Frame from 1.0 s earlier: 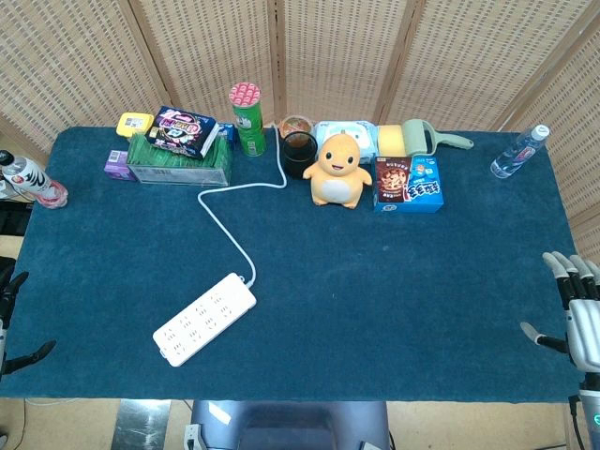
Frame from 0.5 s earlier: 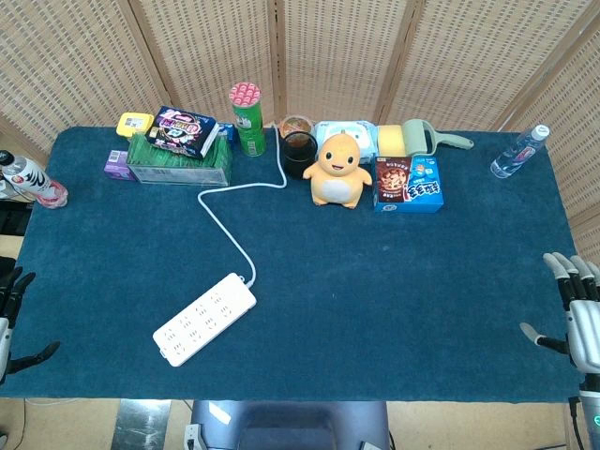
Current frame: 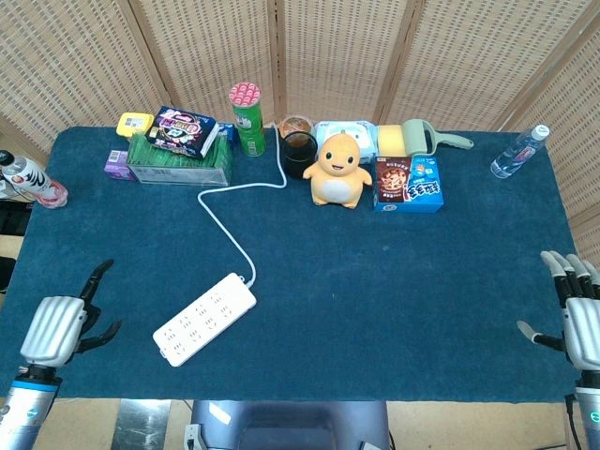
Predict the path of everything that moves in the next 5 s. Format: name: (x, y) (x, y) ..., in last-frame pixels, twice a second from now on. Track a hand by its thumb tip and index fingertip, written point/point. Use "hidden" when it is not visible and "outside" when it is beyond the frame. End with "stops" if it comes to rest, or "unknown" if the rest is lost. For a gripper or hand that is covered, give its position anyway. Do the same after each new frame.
left robot hand: (120, 323)/(112, 262) (165, 314)/(179, 284) (196, 309)/(209, 291) (213, 305)/(224, 291) (218, 308)/(229, 294) (220, 308)/(231, 294) stops

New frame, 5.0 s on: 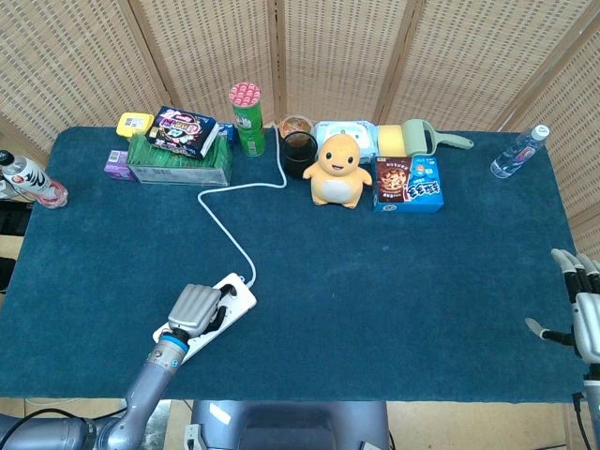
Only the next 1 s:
left robot hand: (223, 307)/(234, 294) (208, 298)/(220, 279) (135, 320)/(130, 251)

